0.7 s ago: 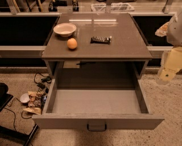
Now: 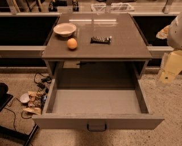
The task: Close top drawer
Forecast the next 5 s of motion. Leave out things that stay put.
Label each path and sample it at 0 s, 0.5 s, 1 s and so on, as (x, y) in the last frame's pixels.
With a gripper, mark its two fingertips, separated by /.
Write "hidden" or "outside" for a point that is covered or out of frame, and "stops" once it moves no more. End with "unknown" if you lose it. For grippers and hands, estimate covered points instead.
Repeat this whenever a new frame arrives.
grey drawer with black handle: (96, 98) (96, 98) (96, 98) (96, 98) (96, 98) (96, 98) (96, 98) (96, 88) (96, 81) (96, 80) (96, 78)
robot gripper with yellow fingers: (157, 36)/(160, 85) (156, 68)/(158, 100) (156, 100)/(156, 116) (156, 130)/(155, 136) (154, 138)/(153, 144) (147, 135)/(147, 140) (133, 128)/(133, 131) (131, 120)/(131, 123) (129, 110)/(129, 113) (129, 108)/(129, 111) (129, 101)/(129, 104)

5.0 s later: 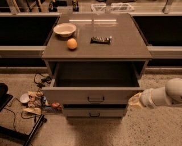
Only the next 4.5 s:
grey drawer with black handle: (96, 78) (96, 75) (96, 73) (96, 70) (96, 67) (96, 66) stops
robot gripper with yellow fingers: (129, 101)/(129, 104) (129, 96)/(129, 99) (129, 92)/(129, 95) (130, 89)/(129, 91) (130, 85)/(130, 87) (130, 83)/(130, 85) (130, 81)/(130, 83) (128, 90)/(128, 92) (136, 96)/(136, 99) (150, 96)/(151, 100)

